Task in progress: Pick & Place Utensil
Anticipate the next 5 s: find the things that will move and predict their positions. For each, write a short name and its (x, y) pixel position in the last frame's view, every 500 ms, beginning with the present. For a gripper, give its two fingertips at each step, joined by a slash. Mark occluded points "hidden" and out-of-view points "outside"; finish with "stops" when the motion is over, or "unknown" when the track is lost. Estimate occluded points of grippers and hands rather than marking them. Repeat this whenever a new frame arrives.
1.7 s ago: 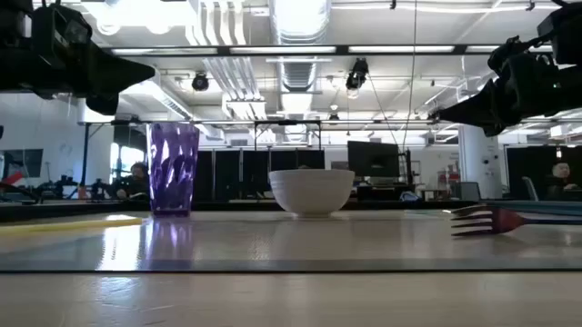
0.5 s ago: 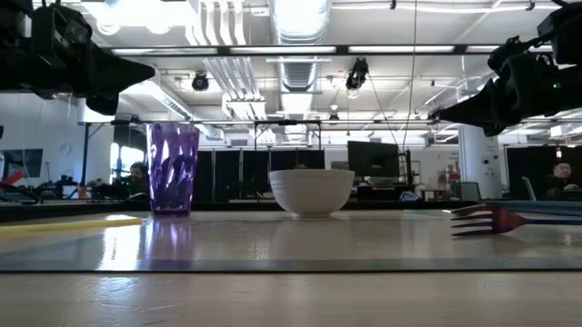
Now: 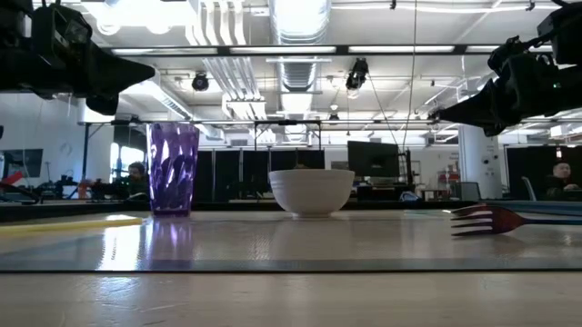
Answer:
robot's right gripper: (439, 116)/(439, 116) (439, 116)/(439, 116) (439, 116)/(439, 116) (439, 116)/(439, 116) (439, 116)/(439, 116) (439, 116)/(439, 116) (439, 116)/(439, 116) (439, 116)/(439, 116) (439, 116)/(439, 116) (437, 99)/(437, 99) (438, 62)/(438, 63)

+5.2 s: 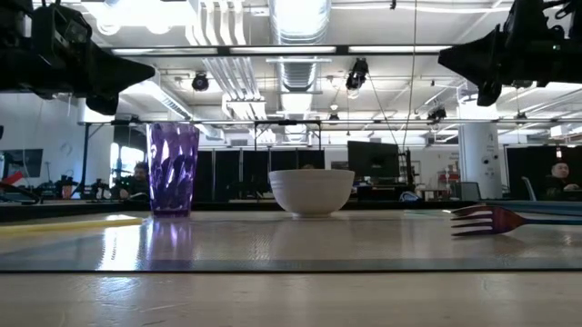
white bowl: (312, 193) (312, 193) (312, 193) (312, 193) (312, 193) (312, 193) (312, 193) (312, 193) (312, 193) (322, 190) (323, 166)
robot's left gripper: (151, 77)/(151, 77) (151, 74)/(151, 74) (151, 74)/(151, 74) (151, 62)/(151, 62) (151, 62)/(151, 62) (150, 68)/(150, 68) (150, 62)/(150, 62) (150, 57)/(150, 57) (150, 57)/(150, 57) (150, 66)/(150, 66) (150, 63)/(150, 63)
robot's right gripper: (438, 55)/(437, 60) (423, 18)/(422, 32) (395, 61)/(402, 69) (375, 77)/(384, 84) (361, 106)/(371, 109) (345, 143)/(354, 145) (340, 163)/(348, 165) (341, 169)/(350, 171) (344, 176)/(353, 178) (345, 178)/(347, 178) (341, 171)/(342, 171)

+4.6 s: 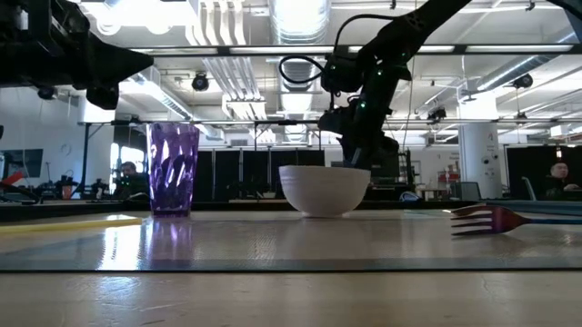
white bowl: (325, 190) (322, 160) (320, 131) (326, 98) (335, 91) (337, 105) (334, 157) (338, 177) (340, 178) stops
robot's left gripper: (150, 66)/(150, 66) (150, 61)/(150, 61) (150, 51)/(150, 51) (150, 46)/(150, 46) (150, 48)/(150, 48) (150, 51)/(150, 51) (151, 57)/(151, 57) stops
robot's right gripper: (345, 178)/(346, 178) (339, 165)/(339, 165) (335, 129)/(336, 129) (338, 113)/(338, 113) (344, 108)/(344, 108) (348, 119)/(348, 119) (342, 149)/(342, 149) (346, 164)/(346, 164) (346, 164)/(346, 164) (343, 159)/(347, 164) (339, 90)/(341, 100)

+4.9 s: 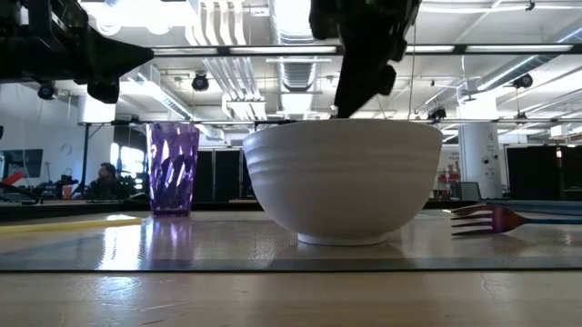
purple translucent cup: (172, 169) (172, 169) (172, 169) (172, 169) (172, 169) (172, 169) (172, 169) (172, 169) (178, 160) (198, 127) (204, 104)
robot's left gripper: (151, 59)/(151, 59) (154, 67)/(153, 63) (148, 60)/(154, 50) (141, 67)/(152, 61) (139, 93)/(152, 88) (148, 118)/(161, 115) (150, 129)/(164, 127) (153, 133)/(162, 133) (161, 128)/(162, 128) (187, 94)/(187, 94) (194, 75)/(194, 75)
robot's right gripper: (339, 104)/(342, 115) (351, 58)/(351, 66) (387, 44)/(385, 52) (408, 56)/(407, 64) stops

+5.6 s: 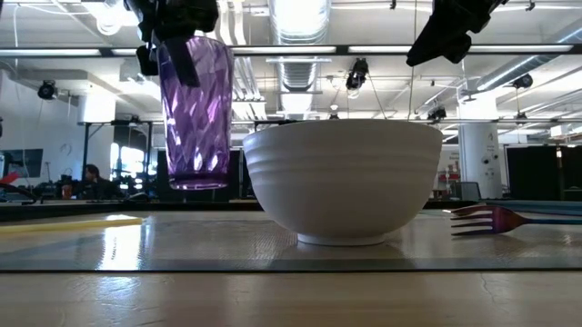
purple translucent cup: (196, 113) (198, 127) (199, 141) (200, 152) stops
robot's left gripper: (198, 82)/(198, 82) (203, 100)/(204, 100) (212, 106)/(212, 105) (206, 108)/(206, 108) (205, 109)/(207, 107) (207, 107)/(210, 100) (206, 75)/(207, 66) (215, 41)/(215, 28) (218, 2)/outside outside (225, 9)/outside
robot's right gripper: (410, 59)/(409, 63) (410, 58)/(409, 63) (410, 59)/(409, 63) (410, 59)/(409, 64) (410, 59)/(409, 64) (410, 57)/(409, 66) (409, 56)/(409, 67) (411, 84)/(417, 91) (427, 113)/(437, 116) (443, 142)/(454, 143) (439, 178)/(450, 176)

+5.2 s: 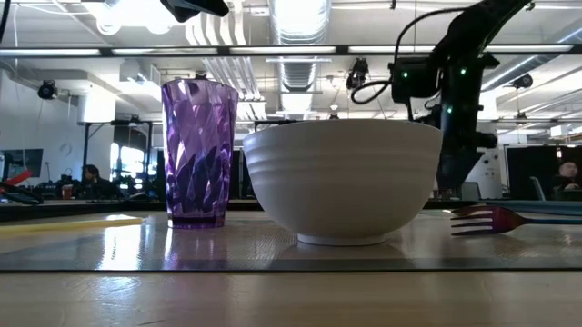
metal spoon: (444, 213) (444, 213) (444, 213) (444, 212) (439, 190) (425, 143) (396, 107) (368, 62) (343, 38) (322, 33) (309, 33)
robot's left gripper: (225, 9)/outside (225, 9)/outside (225, 9)/outside (224, 9)/outside (231, 18)/(230, 0) (245, 17)/(247, 3) (275, 19)/(281, 4) (284, 22)/(290, 7) (286, 15)/outside (285, 17)/(292, 2) (283, 6)/outside
robot's right gripper: (443, 192)/(453, 190) (437, 206)/(447, 205) (441, 217)/(446, 216) (442, 214)/(443, 214) (432, 197)/(432, 197) (418, 143)/(418, 143) (392, 111)/(392, 111) (359, 58)/(359, 58) (338, 18)/(338, 18) (318, 30)/(318, 30) (298, 24)/(298, 24)

